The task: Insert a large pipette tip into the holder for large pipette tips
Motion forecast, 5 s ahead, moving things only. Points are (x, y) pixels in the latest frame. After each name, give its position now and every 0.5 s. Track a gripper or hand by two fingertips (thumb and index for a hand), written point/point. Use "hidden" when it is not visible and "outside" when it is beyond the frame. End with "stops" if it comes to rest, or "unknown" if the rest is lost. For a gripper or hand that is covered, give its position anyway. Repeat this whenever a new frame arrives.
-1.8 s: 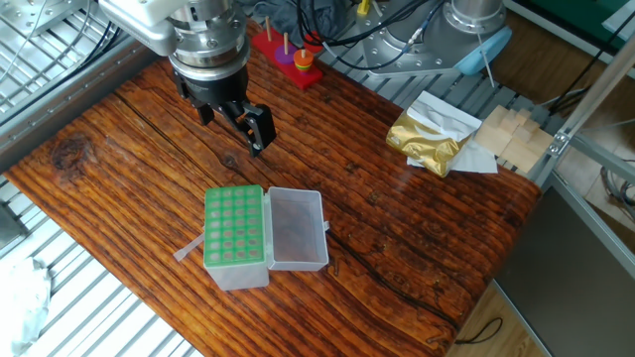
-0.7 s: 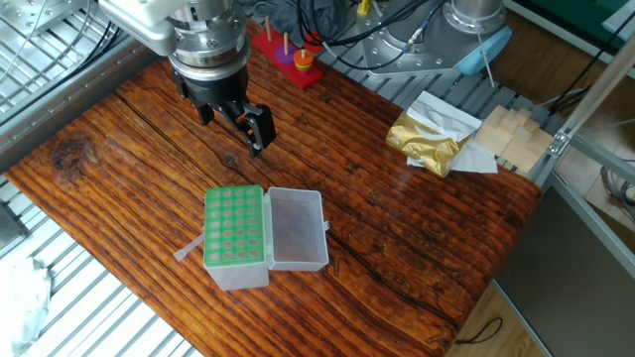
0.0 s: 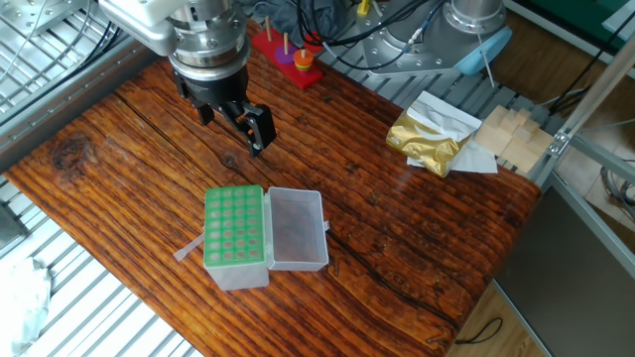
green pipette tip holder with clear lid: (262, 236) (262, 236) (262, 236) (262, 236) (262, 236) (262, 236) (262, 236) (262, 236) (264, 235) (278, 241) (282, 243)
human hand: outside outside outside outside outside outside outside (163, 331)/(152, 298) (216, 282)/(217, 242) (235, 266)/(246, 227) (194, 254)/(196, 228)
gripper: (254, 148)/(211, 120) (217, 150)/(216, 149) (205, 163)/(204, 163) (185, 170)/(184, 169) (178, 175)/(178, 175) (167, 190)/(167, 189) (168, 201)/(167, 200) (160, 190)/(160, 190) (133, 193)/(132, 192) (139, 173)/(138, 173) (132, 163)/(131, 162)

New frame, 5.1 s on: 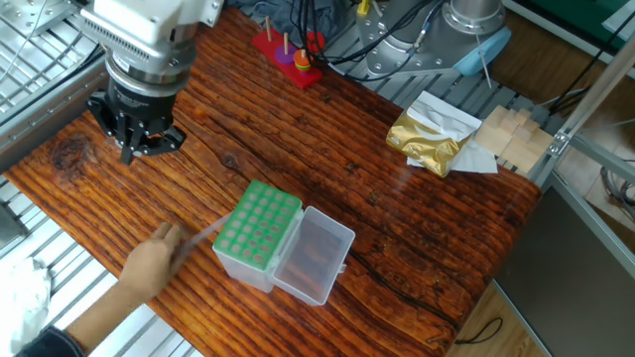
large clear pipette tip: (202, 235) (184, 200) (175, 187) (170, 179) stops
human hand: (184, 252)/(183, 228) (175, 225)/(140, 199) outside outside outside outside outside outside outside outside outside
gripper: (131, 158)/(130, 158) (127, 154)/(126, 154) (124, 155)/(123, 154) (141, 156)/(140, 155) (149, 151)/(148, 151) (187, 154)/(187, 154) (204, 156)/(204, 155) (215, 153)/(215, 153) (226, 145)/(226, 145) (227, 136)/(227, 135) (226, 134)/(226, 134)

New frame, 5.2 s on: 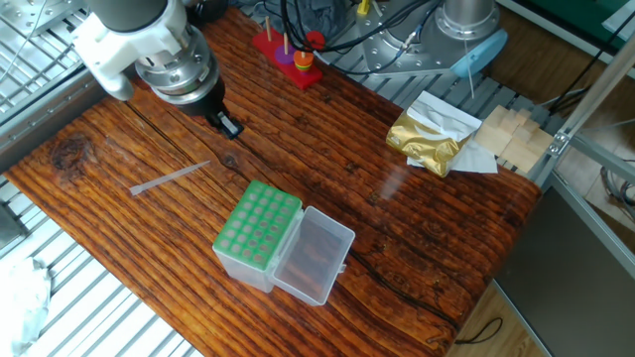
gripper: (229, 133)/(229, 132) (235, 129)/(234, 129) (238, 134)/(238, 134) (249, 125)/(249, 125) (270, 122)/(270, 122) (280, 130)/(280, 129) (278, 140)/(277, 139) (278, 150)/(278, 149) (275, 152)/(274, 152) (264, 146)/(264, 146) (236, 143)/(236, 143)

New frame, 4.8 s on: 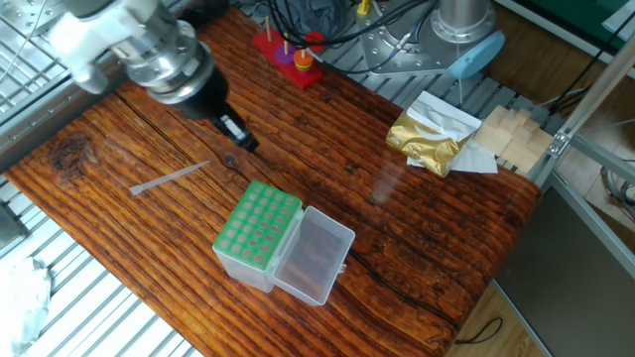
gripper: (253, 145)/(253, 144) (227, 145)/(227, 145) (207, 158)/(207, 157) (189, 174)/(189, 174) (180, 187)/(180, 187) (161, 188)/(161, 188) (151, 208)/(151, 208) (152, 206)/(151, 205) (156, 199)/(156, 198) (157, 197)/(156, 196) (159, 192)/(158, 192)

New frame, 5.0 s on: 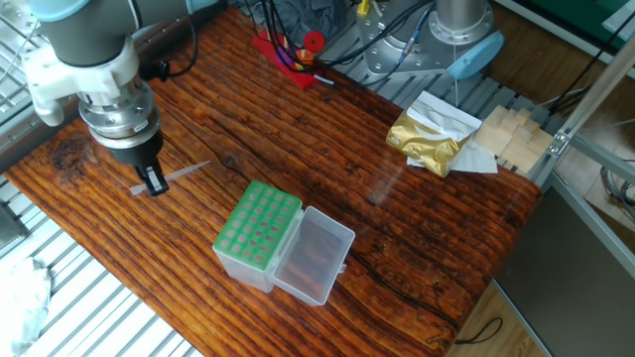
gripper: (159, 193)/(159, 193) (162, 190)/(162, 190) (154, 182)/(154, 182) (148, 180)/(148, 179) (144, 184)/(141, 177) (141, 189)/(136, 179) (146, 183)/(141, 173) (154, 185)/(150, 176) (156, 190)/(152, 181) stops

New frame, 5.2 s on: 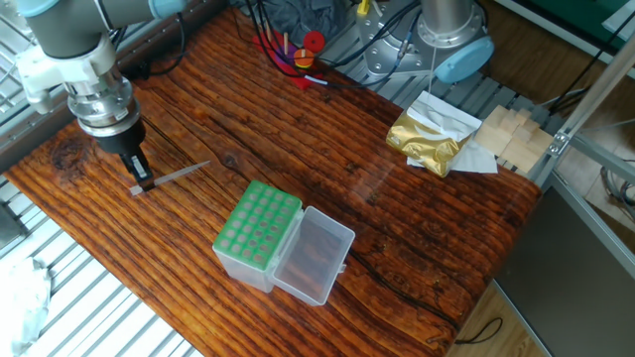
large clear pipette tip: (169, 178) (169, 177) (169, 177) (169, 178) (170, 178) (169, 178) (169, 177) (170, 178) (172, 179) (174, 180) (183, 178)
gripper: (151, 192)/(147, 184) (152, 189)/(147, 181) (151, 188)/(146, 179) (147, 192)/(142, 183) (147, 195)/(141, 186) (149, 197)/(143, 188) (150, 197)/(145, 188) (151, 198)/(147, 191) (151, 198)/(148, 192) (156, 199)/(153, 195) (163, 196)/(160, 193)

